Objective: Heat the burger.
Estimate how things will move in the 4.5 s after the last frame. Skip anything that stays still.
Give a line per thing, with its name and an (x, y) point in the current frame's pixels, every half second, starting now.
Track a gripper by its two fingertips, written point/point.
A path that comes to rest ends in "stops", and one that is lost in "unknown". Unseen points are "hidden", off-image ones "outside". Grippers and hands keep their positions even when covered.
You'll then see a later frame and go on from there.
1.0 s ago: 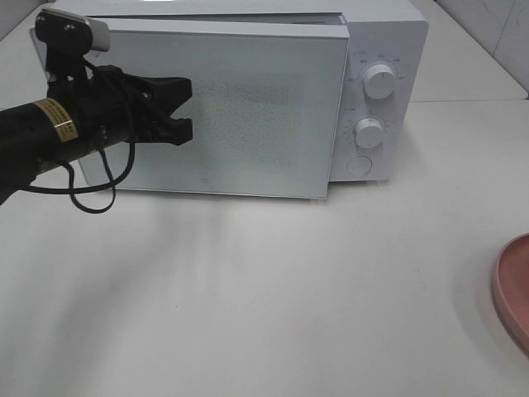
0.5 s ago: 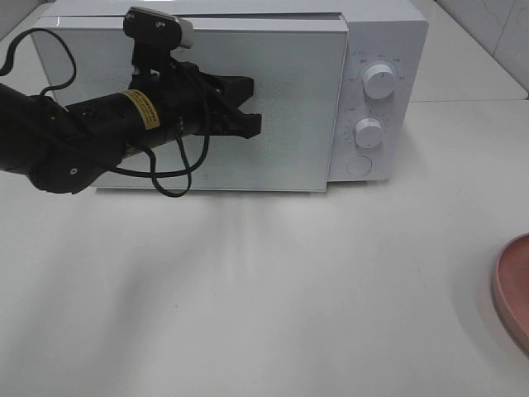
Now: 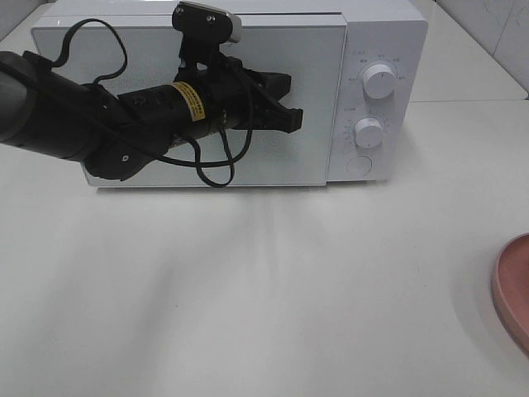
black robot gripper: (289, 83)/(301, 119) (304, 80)/(318, 112) (306, 117)/(309, 151) (303, 175)/(286, 213) (267, 227)/(237, 270) (84, 176)/(151, 208) outside outside outside outside

